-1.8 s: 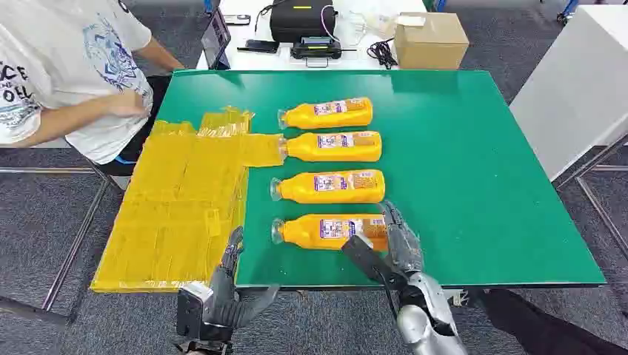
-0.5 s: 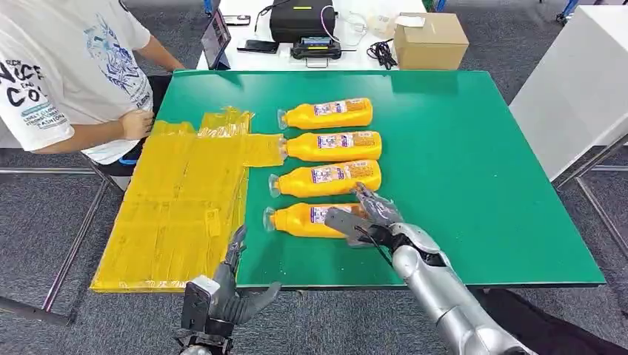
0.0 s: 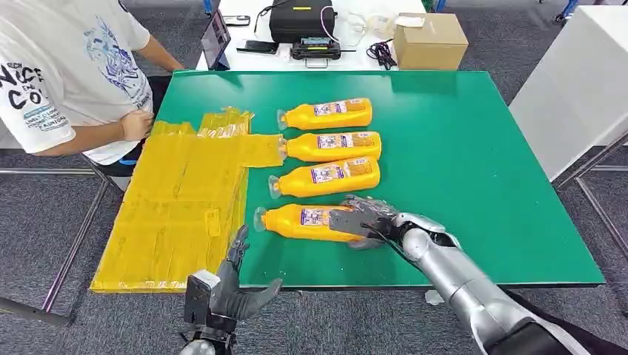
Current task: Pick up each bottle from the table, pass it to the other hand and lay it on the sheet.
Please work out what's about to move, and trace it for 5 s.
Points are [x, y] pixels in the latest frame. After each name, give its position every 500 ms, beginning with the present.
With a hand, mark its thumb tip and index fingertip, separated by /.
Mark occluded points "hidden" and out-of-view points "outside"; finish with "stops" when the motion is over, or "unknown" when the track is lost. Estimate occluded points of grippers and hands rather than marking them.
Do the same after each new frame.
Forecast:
orange detergent bottle: [316, 223] [316, 227] [310, 215] [355, 179] [321, 204] [287, 228] [253, 253] [240, 262] [226, 270] [214, 271] [203, 261]
orange detergent bottle: [328, 177] [328, 177] [328, 177] [328, 177] [328, 177] [328, 177] [328, 177] [338, 196] [348, 215] [355, 227] [355, 228]
orange detergent bottle: [332, 146] [332, 146] [332, 146] [332, 146] [332, 146] [332, 146] [332, 146] [332, 146] [332, 146] [335, 152] [344, 168]
left robot hand: [281, 280]/[245, 227] [282, 280]/[246, 228] [275, 280]/[238, 228] [254, 274]/[212, 229] [262, 279]/[221, 239] [269, 285]/[230, 248] [277, 291]/[238, 257] [270, 290]/[238, 256] [262, 290]/[238, 255] [255, 283]/[234, 250] [246, 268]/[223, 237]
right robot hand: [349, 244]/[344, 198] [351, 247]/[345, 206] [343, 242]/[343, 203] [362, 233]/[398, 187] [334, 257]/[362, 210] [306, 280]/[326, 232] [278, 303]/[290, 255] [270, 305]/[276, 258] [262, 307]/[262, 261] [261, 308]/[258, 259] [269, 308]/[271, 248]
human hand on the left: [146, 112]/[153, 118] [146, 112]/[153, 118] [146, 112]/[153, 118] [146, 110]/[153, 116] [147, 109]/[153, 115] [147, 109]/[154, 114] [147, 108]/[154, 114] [208, 150]/[217, 158] [269, 192]/[279, 201] [307, 210]/[319, 220] [310, 192]/[323, 200]
human hand on the right: [182, 69]/[186, 75] [182, 69]/[186, 75] [182, 69]/[186, 75] [182, 69]/[186, 75] [191, 53]/[195, 59] [199, 37]/[203, 43] [208, 22]/[212, 27] [205, 20]/[210, 26] stops

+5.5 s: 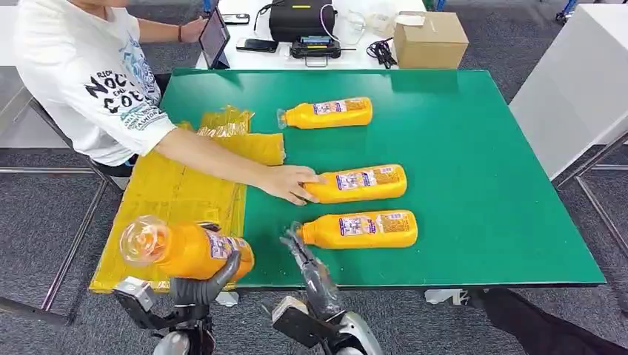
orange detergent bottle: [192, 251] [211, 241] [215, 229] [198, 223] [195, 219] [198, 218] [200, 219] [199, 217] [187, 150] [189, 121] [190, 118]
orange detergent bottle: [328, 114] [339, 132] [347, 150] stops
left robot hand: [237, 253]/[212, 225] [227, 252]/[221, 211] [209, 243]/[220, 203] [195, 232]/[207, 202] [199, 231]/[204, 199] [203, 239]/[209, 189] [216, 242]/[215, 187] [183, 208]/[185, 173] [165, 193]/[118, 160] [184, 204]/[121, 166] [196, 208]/[134, 166]
right robot hand: [278, 308]/[284, 237] [307, 289]/[308, 212] [337, 273]/[334, 185] [350, 266]/[348, 173] [348, 263]/[342, 173] [342, 264]/[330, 174] [337, 263]/[322, 176] [329, 258]/[319, 182] [311, 259]/[335, 194] [336, 254]/[359, 202] [347, 248]/[365, 201]
human hand on the left: [312, 174]/[327, 180] [316, 150]/[328, 161] [319, 135]/[329, 150] [287, 101]/[298, 114] [155, 75]/[172, 82] [131, 96]/[142, 101] [143, 163]/[135, 181] [155, 188]/[148, 207] [151, 133]/[154, 145] [141, 84]/[148, 94] [191, 53]/[200, 54]

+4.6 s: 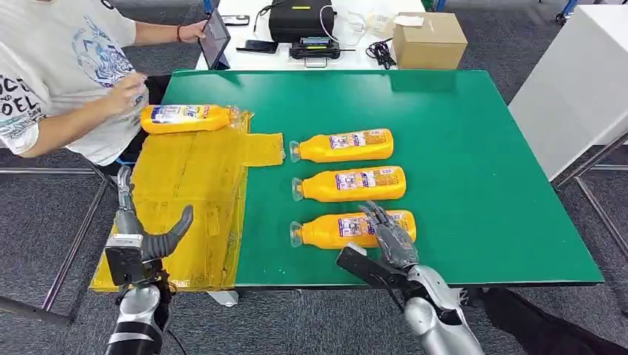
orange detergent bottle: [356, 229] [357, 227] [357, 227] [357, 229] [357, 232] [357, 232] [338, 238] [318, 214] [342, 183] [322, 201] [280, 222]
left robot hand: [189, 207]/[126, 168] [197, 209]/[136, 166] [201, 208]/[144, 167] [207, 210]/[151, 168] [213, 211]/[159, 168] [218, 211]/[165, 168] [226, 215]/[178, 169] [229, 217]/[180, 173] [217, 216]/[168, 174] [252, 245]/[228, 185] [265, 255]/[247, 193]
right robot hand: [343, 252]/[364, 203] [348, 247]/[365, 201] [348, 247]/[362, 198] [360, 248]/[373, 199] [368, 250]/[380, 201] [371, 251]/[384, 203] [361, 258]/[369, 216] [346, 247]/[360, 202] [360, 229]/[388, 181] [343, 244]/[368, 197] [308, 263]/[325, 214]
human hand on the left: [138, 76]/[146, 85] [204, 47]/[213, 46] [204, 50]/[214, 49] [202, 50]/[211, 49] stops

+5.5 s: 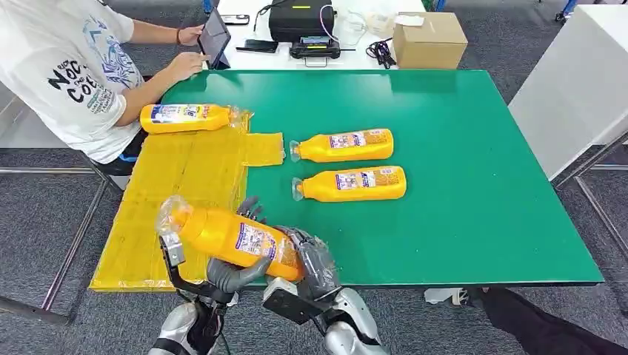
orange detergent bottle: [235, 240] [231, 243] [227, 246] [219, 232] [207, 203] [191, 194] [184, 208] [186, 212] [192, 210] [194, 210] [189, 197]
orange detergent bottle: [351, 184] [351, 184] [351, 184] [351, 184] [351, 184] [355, 189] [363, 216] [365, 232] stops
left robot hand: [269, 259]/[252, 199] [260, 258]/[246, 210] [252, 256]/[240, 220] [250, 239]/[231, 208] [222, 219]/[208, 177] [195, 208]/[197, 171] [187, 215]/[197, 187] [192, 222]/[202, 191] [212, 224]/[210, 184] [208, 208]/[200, 176] [176, 189]/[142, 164]
right robot hand: [271, 280]/[280, 228] [265, 282]/[271, 232] [260, 284]/[263, 235] [262, 286]/[270, 227] [279, 269]/[285, 201] [322, 255]/[318, 170] [345, 253]/[337, 160] [345, 253]/[336, 162] [343, 252]/[332, 163] [334, 245]/[330, 165] [314, 229]/[336, 176]
human hand on the left: [199, 55]/[210, 57] [200, 55]/[210, 57] [200, 55]/[211, 58] [194, 52]/[203, 55] [207, 60]/[217, 67] [276, 140]/[280, 154] [316, 210]/[317, 227] [295, 174]/[300, 191] [203, 135]/[212, 147] [151, 168]/[155, 179] [153, 173]/[150, 187]

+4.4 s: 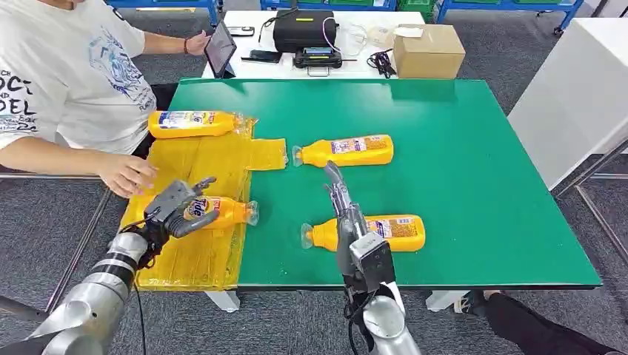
orange detergent bottle: [194, 211] [190, 206] [183, 163] [180, 151] stops
orange detergent bottle: [365, 232] [365, 232] [366, 232] [366, 232] [366, 231] [366, 228] [366, 225] [377, 195] [376, 188] [324, 210] [282, 223]
left robot hand: [217, 213]/[215, 178] [173, 187]/[142, 165] [189, 197]/[141, 161] [205, 202]/[156, 161] [222, 206]/[178, 163] [227, 208]/[185, 164] [233, 209]/[192, 166] [233, 212]/[191, 170] [245, 224]/[209, 170] [268, 233]/[236, 169] [277, 238]/[250, 177]
right robot hand: [341, 249]/[330, 163] [307, 228]/[331, 173] [342, 236]/[357, 187] [360, 245]/[365, 194] [371, 254]/[366, 197] [371, 251]/[370, 202] [370, 247]/[374, 207] [374, 224]/[399, 187] [370, 223]/[406, 185] [326, 245]/[352, 204] [292, 259]/[310, 213]
human hand on the left: [150, 165]/[156, 175] [154, 180]/[150, 195] [149, 144]/[149, 156] [170, 102]/[176, 110] [202, 57]/[213, 60] stops

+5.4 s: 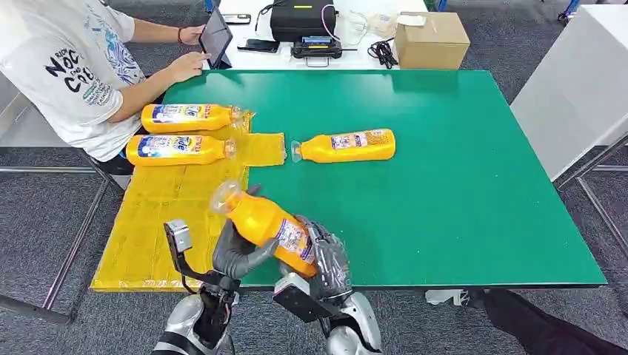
orange detergent bottle: [268, 228] [262, 240] [260, 242] [260, 241] [257, 238] [251, 233] [221, 216] [200, 200] [203, 200] [210, 208] [217, 216]
left robot hand: [276, 241]/[257, 186] [255, 240]/[247, 187] [256, 235]/[250, 199] [265, 231]/[257, 208] [254, 224]/[245, 204] [234, 213]/[222, 197] [207, 189]/[189, 175] [212, 179]/[192, 160] [228, 193]/[218, 170] [235, 215]/[238, 189] [242, 237]/[259, 207]
right robot hand: [282, 266]/[297, 217] [270, 274]/[283, 227] [266, 278]/[279, 230] [267, 278]/[281, 229] [285, 268]/[299, 214] [316, 249]/[331, 188] [343, 253]/[356, 172] [352, 257]/[364, 166] [351, 255]/[361, 165] [350, 256]/[356, 166] [349, 257]/[351, 167]
human hand on the left: [200, 55]/[211, 56] [190, 55]/[198, 62] [163, 64]/[170, 73] [149, 71]/[155, 80] [148, 72]/[154, 81] [146, 73]/[152, 81] [192, 69]/[201, 78] [273, 113]/[290, 108] [306, 144]/[329, 130] [308, 144]/[331, 134] [310, 144]/[332, 137]

